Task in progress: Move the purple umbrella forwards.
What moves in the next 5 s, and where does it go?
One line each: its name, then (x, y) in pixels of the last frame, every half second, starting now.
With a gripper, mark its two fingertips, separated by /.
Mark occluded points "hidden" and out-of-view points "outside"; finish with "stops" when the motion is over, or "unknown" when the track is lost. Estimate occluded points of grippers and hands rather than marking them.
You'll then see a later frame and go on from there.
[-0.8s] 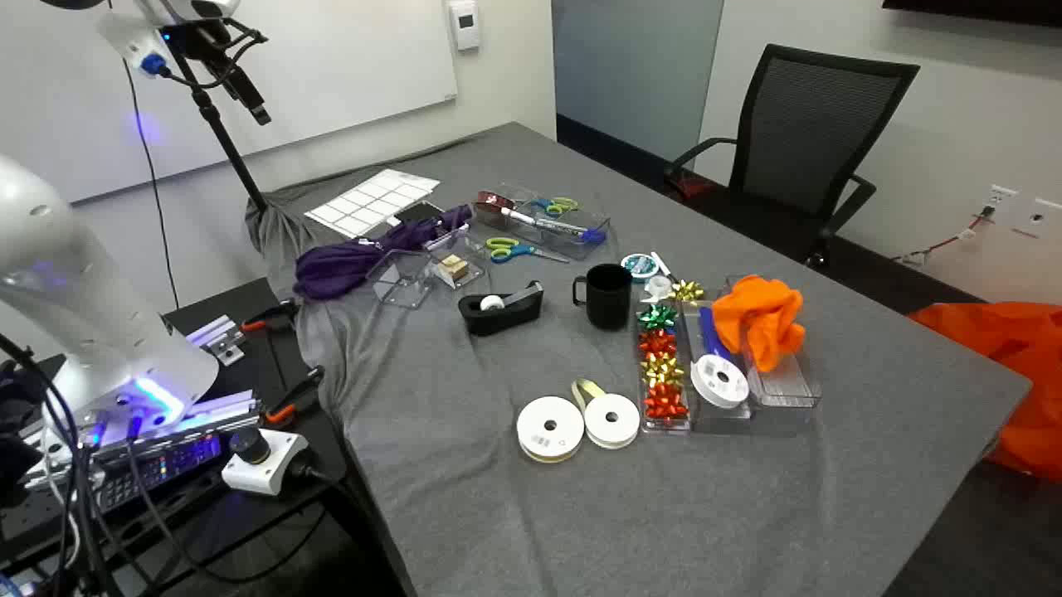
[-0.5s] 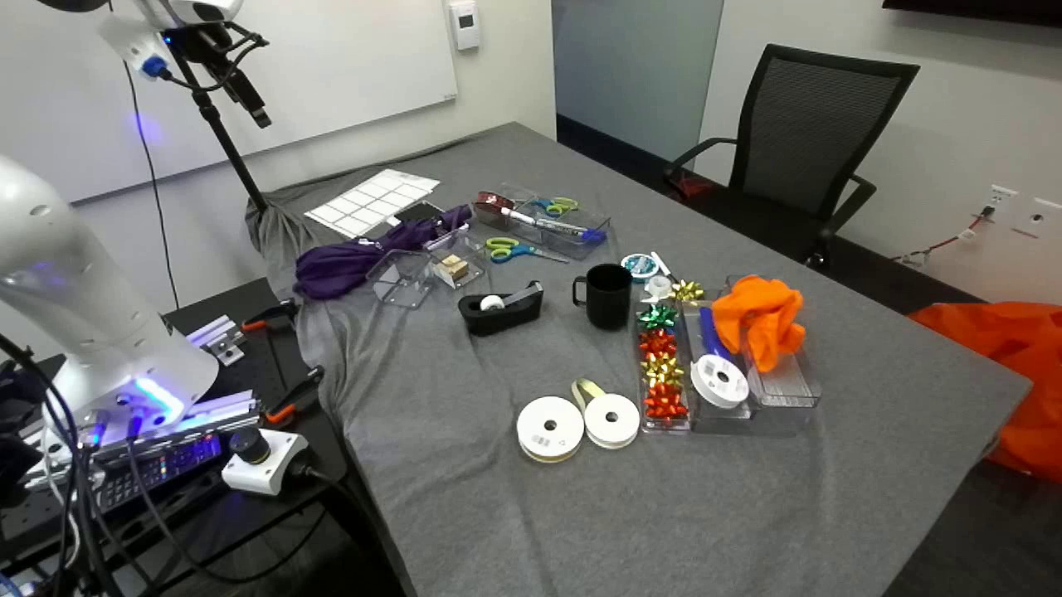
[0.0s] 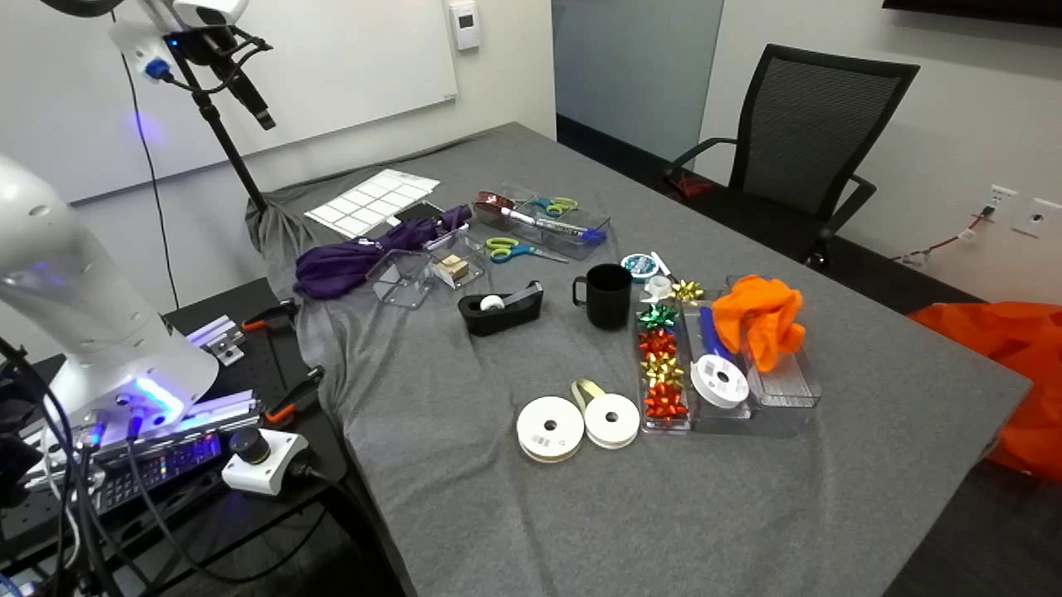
purple folded umbrella: (370, 255) (370, 255) (370, 255) (370, 255) (370, 255) (370, 255) (370, 255) (370, 255) (367, 243) (364, 231) (358, 221)
robot gripper: (267, 129)/(274, 124) (300, 165)/(306, 160) (320, 178)/(325, 172) (339, 191)/(343, 182) (354, 212)/(353, 201) (369, 234)/(363, 220) (381, 252)/(371, 235) (385, 258)/(373, 240) (382, 243)/(373, 228) (379, 228)/(372, 217) (375, 214)/(369, 206)

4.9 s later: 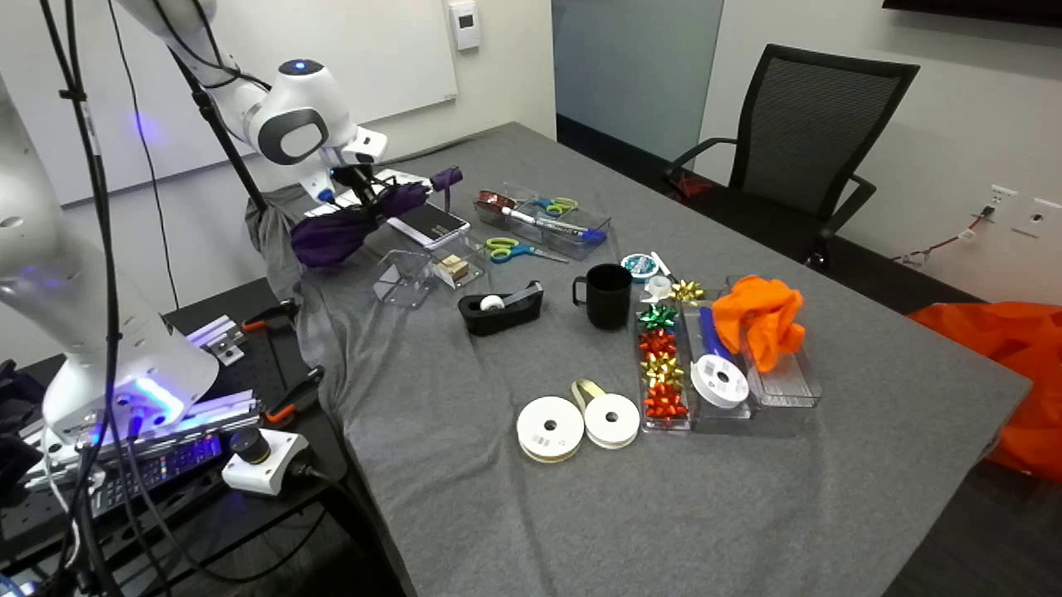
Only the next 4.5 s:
purple folded umbrella: (362, 222) (347, 217) (332, 212) (357, 233) (375, 249) (397, 288) (419, 328) (426, 392) (428, 388) (436, 411)
robot gripper: (377, 217)/(372, 209) (370, 206)/(361, 199) (363, 194)/(350, 189) (369, 206)/(354, 204) (373, 214)/(357, 216) (385, 258)/(368, 264) (397, 303)/(380, 312) (398, 361)/(382, 373) (403, 354)/(380, 368) (422, 347)/(358, 375)

